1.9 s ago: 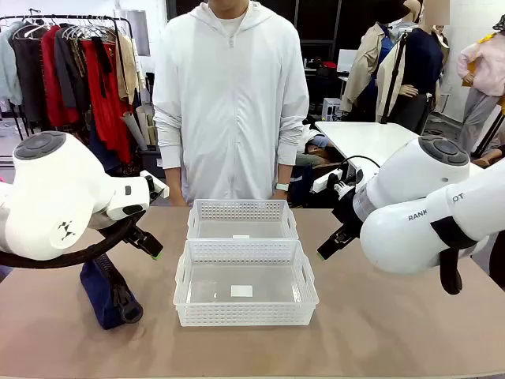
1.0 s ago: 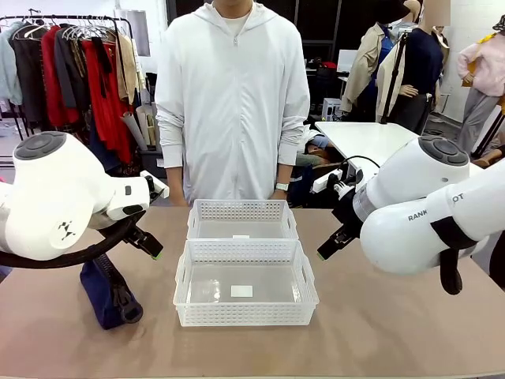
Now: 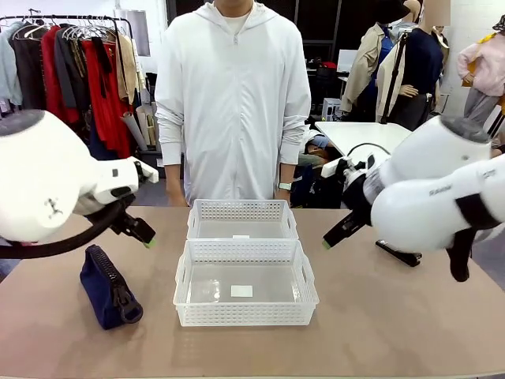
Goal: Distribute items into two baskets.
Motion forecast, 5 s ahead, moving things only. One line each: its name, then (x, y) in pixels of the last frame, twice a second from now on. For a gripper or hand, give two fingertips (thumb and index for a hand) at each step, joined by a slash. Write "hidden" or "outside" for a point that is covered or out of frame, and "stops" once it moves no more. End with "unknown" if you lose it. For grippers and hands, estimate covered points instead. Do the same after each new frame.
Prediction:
hand on the left: (189, 215)/(183, 225) (190, 214)/(184, 225) (191, 214)/(185, 224) (191, 214)/(185, 224) (192, 212)/(186, 222) (208, 197)/(204, 205) (175, 157)/(168, 161) (165, 197)/(138, 208) (160, 211)/(124, 226) stops
hand on the right: (275, 212)/(279, 223) (275, 211)/(279, 222) (275, 211)/(279, 222) (275, 211)/(279, 222) (275, 212)/(279, 222) (278, 212)/(282, 222) (283, 212)/(287, 223) (286, 211)/(289, 222) (280, 210)/(284, 221) (276, 211)/(280, 222) (276, 211)/(280, 222)
robot's left gripper: (152, 247)/(124, 233) (120, 211)/(93, 207) (75, 176)/(52, 180) (15, 187)/outside (15, 188)/outside outside outside stops
robot's right gripper: (349, 231)/(323, 248) (383, 211)/(358, 219) (427, 175)/(402, 176) (464, 170)/(441, 167) (465, 172)/(442, 170) (479, 176)/(458, 171) (500, 187)/(484, 181) (503, 191)/(487, 185) stops

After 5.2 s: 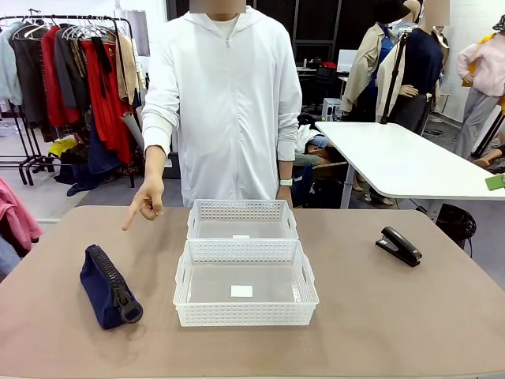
hand on the left: (159, 213)/(124, 230) (162, 216)/(125, 230) (164, 213)/(128, 227) (165, 210)/(130, 224) (166, 210)/(131, 223) (166, 211)/(131, 225) (164, 213)/(131, 226) (170, 209)/(145, 219) (195, 192)/(197, 197) (193, 213)/(189, 223) (194, 213)/(191, 223)
hand on the right: (277, 210)/(281, 221) (284, 213)/(288, 223) stops
robot's left gripper: outside (22, 186)/outside (78, 178)/(46, 203) (109, 189)/(73, 214) (116, 218)/(73, 237) (115, 235)/(70, 249) (122, 248)/(78, 260) (126, 263)/(84, 276) (131, 280)/(90, 293) (128, 284)/(100, 293) (118, 288)/(110, 290)

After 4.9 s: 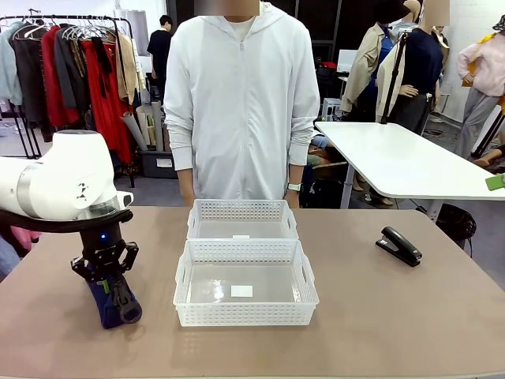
navy CAMPUS pencil case: (111, 288) (112, 288) (108, 285) (87, 268) (58, 214) (44, 201) (45, 196) stops
hand on the left: (195, 213)/(192, 223) (193, 213)/(187, 223) (193, 214)/(188, 224) (194, 215)/(189, 225) (195, 215)/(191, 225) (196, 215)/(192, 225) (195, 213)/(191, 223) (241, 165)/(243, 169) (258, 160)/(249, 168) (255, 168)/(246, 178) (251, 176)/(244, 188)
robot's left gripper: (120, 287)/(108, 291) (116, 288)/(112, 289) (116, 288)/(113, 289) (91, 265)/(86, 265) (64, 216)/(61, 215) (49, 207)/(48, 205) stops

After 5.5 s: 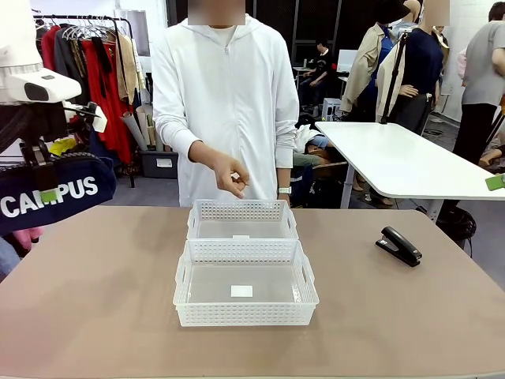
navy CAMPUS pencil case: (47, 193) (60, 183) (73, 172) (99, 172) (121, 174) (141, 175) (148, 180) (148, 183) (118, 191) (112, 195) (109, 197)
hand on the left: (248, 184)/(242, 197) (252, 184)/(245, 197) (257, 183)/(249, 197) (257, 184)/(248, 198) (257, 184)/(247, 198) (256, 182)/(247, 194) (250, 148)/(236, 139) (241, 75)/(208, 24) (238, 79)/(207, 31) (231, 82)/(201, 37) (229, 85)/(200, 41)
hand on the right: (275, 216)/(279, 227) (282, 216)/(286, 227) (290, 216)/(294, 227) (290, 218)/(294, 228) (289, 219)/(293, 229) (289, 220)/(293, 230) (290, 220)/(294, 230) (293, 220)/(297, 230) (292, 219)/(296, 229) (286, 218)/(290, 229) (284, 217)/(288, 227)
robot's left gripper: (51, 201)/(50, 199) (57, 193)/(57, 191) (78, 180)/(78, 179) (105, 178)/(105, 177) (123, 183)/(124, 182) (144, 183)/(144, 181) (154, 188)/(154, 186) (152, 189)/(153, 188) (112, 202)/(112, 200) (112, 207)/(113, 205) (112, 206)/(112, 205)

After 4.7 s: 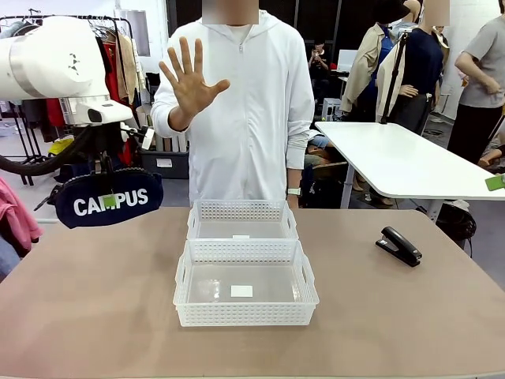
navy CAMPUS pencil case: (109, 197) (109, 197) (109, 197) (109, 197) (109, 198) (108, 199) (108, 200) (109, 217) (115, 233) (127, 240) (161, 250)
hand on the left: (229, 83)/(199, 39) (229, 86)/(200, 43) (240, 119)/(217, 98) (255, 169)/(240, 181) (260, 203)/(244, 232) (256, 204)/(241, 233) (253, 206)/(237, 234) (257, 206)/(240, 233) stops
hand on the right: (283, 218)/(287, 228) (285, 216)/(289, 226) (288, 215)/(292, 225) (290, 215)/(294, 225) (289, 214)/(293, 224) (288, 214)/(292, 225) (287, 215)/(291, 225) (291, 215)/(295, 225) (296, 215)/(300, 225) (299, 216)/(303, 226) (301, 216)/(304, 226)
robot's left gripper: (112, 206)/(112, 205) (112, 206)/(112, 205) (112, 206)/(112, 205) (112, 206)/(112, 205) (112, 206)/(112, 205) (112, 206)/(112, 205) (112, 208)/(113, 207) (110, 225)/(111, 223) (117, 243)/(118, 241) (133, 249)/(134, 247) (169, 264)/(169, 262)

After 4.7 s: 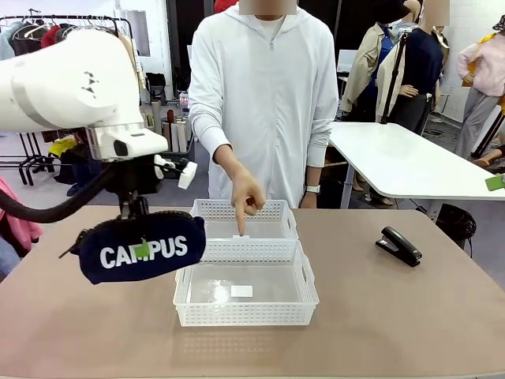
navy CAMPUS pencil case: (141, 247) (175, 251) (200, 255) (219, 257) (229, 260) (235, 265) (239, 275) (239, 286) (239, 290) stops
hand on the left: (260, 208)/(241, 235) (259, 208)/(238, 235) (258, 208)/(239, 235) (258, 208)/(240, 235) (248, 207)/(232, 230) (231, 205)/(221, 222) (215, 209)/(209, 221) (206, 214)/(201, 225) (203, 215)/(198, 225) (200, 215)/(196, 225) (198, 215)/(194, 225)
hand on the right: (300, 216)/(304, 226) (301, 216)/(305, 226) (301, 216)/(305, 227) (301, 216)/(305, 227) (300, 217)/(304, 227) (299, 217)/(303, 227) (297, 217)/(301, 227) (296, 217)/(300, 227) (294, 216)/(298, 226) (291, 215)/(295, 226) (289, 215)/(293, 225)
robot's left gripper: (147, 257)/(148, 255) (180, 263)/(181, 261) (203, 262)/(204, 260) (221, 264)/(221, 262) (234, 262)/(235, 260) (240, 265)/(241, 263) (241, 282)/(242, 280) (242, 294)/(242, 292) (241, 297)/(241, 292) (238, 288)/(240, 270) (233, 271)/(235, 249)

